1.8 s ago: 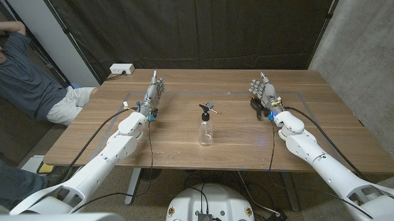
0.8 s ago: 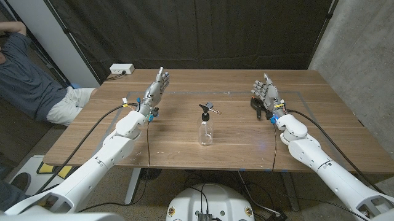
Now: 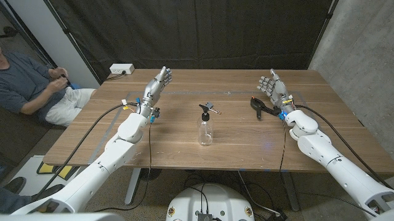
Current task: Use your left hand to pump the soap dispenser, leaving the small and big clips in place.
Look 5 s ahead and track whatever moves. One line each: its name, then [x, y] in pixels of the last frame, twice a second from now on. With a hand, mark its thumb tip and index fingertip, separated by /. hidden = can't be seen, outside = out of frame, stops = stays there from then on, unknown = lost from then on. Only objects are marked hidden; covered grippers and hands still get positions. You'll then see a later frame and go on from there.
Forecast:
left robot hand: [164, 67]/[169, 69] [163, 68]/[169, 68] [165, 70]/[169, 69] [166, 76]/[171, 71] [171, 88]/[176, 76] [179, 99]/[183, 82] [187, 108]/[191, 88] [194, 113]/[199, 93] [199, 115]/[200, 98] [201, 115]/[199, 101] [203, 115]/[200, 101]
right robot hand: [272, 69]/[262, 77] [273, 68]/[263, 76] [270, 72]/[262, 79] [268, 74]/[260, 82] [265, 76]/[258, 83] [262, 76]/[255, 83] [259, 77]/[252, 84] [260, 78]/[253, 85] [263, 80]/[255, 87] [265, 83]/[257, 90] [266, 86]/[258, 92]
human hand on the left: [64, 77]/[67, 80] [44, 71]/[47, 71] [24, 62]/[26, 60] [34, 68]/[37, 67] [57, 79]/[62, 81] [50, 78]/[60, 80] [47, 80]/[57, 82] [48, 79]/[56, 80] [50, 77]/[55, 77] stops
human hand on the right: [62, 75]/[67, 76] [67, 85]/[72, 87] [67, 86]/[74, 87] [70, 86]/[78, 87] [66, 76]/[72, 76] [53, 71]/[58, 71] [51, 77]/[56, 78] [50, 77]/[56, 79] [47, 76]/[53, 77] stops

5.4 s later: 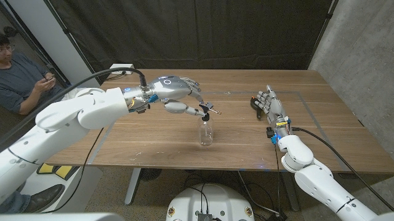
left robot hand: [205, 115]/[203, 103] [205, 117]/[203, 104] [205, 118]/[203, 105] [206, 118]/[204, 106] [208, 119]/[206, 107] [209, 119]/[207, 107] [210, 119]/[208, 107] stops

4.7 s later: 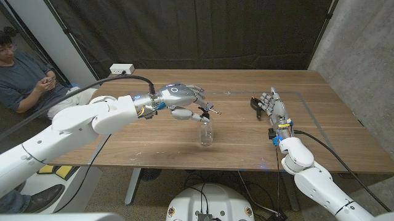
human hand on the left: [47, 79]/[52, 80] [48, 81]/[53, 82] [48, 83]/[54, 83] [50, 86]/[57, 87] [59, 98]/[66, 99] [66, 101]/[72, 102] [67, 102]/[75, 103] stops
human hand on the right: [49, 77]/[53, 79] [48, 79]/[53, 80] [48, 80]/[52, 82] [48, 82]/[53, 84] [49, 85]/[54, 89] [50, 87]/[56, 91] [46, 88]/[48, 95] [46, 89]/[49, 96] [51, 88]/[55, 93] [57, 87]/[61, 90] [55, 84]/[60, 87]

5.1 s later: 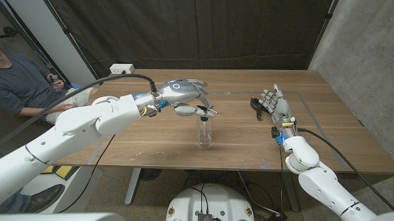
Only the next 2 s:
left robot hand: [214, 116]/[209, 108] [212, 105]/[206, 96] [198, 68]/[197, 64] [184, 64]/[185, 64] [169, 60]/[173, 63]
right robot hand: [275, 84]/[265, 90] [276, 83]/[265, 90] [276, 82]/[265, 88] [276, 76]/[263, 82] [275, 69]/[262, 76]
human hand on the right: [54, 83]/[59, 87] [58, 87]/[63, 88] [58, 87]/[63, 88] [58, 89]/[63, 91] [58, 90]/[63, 93]

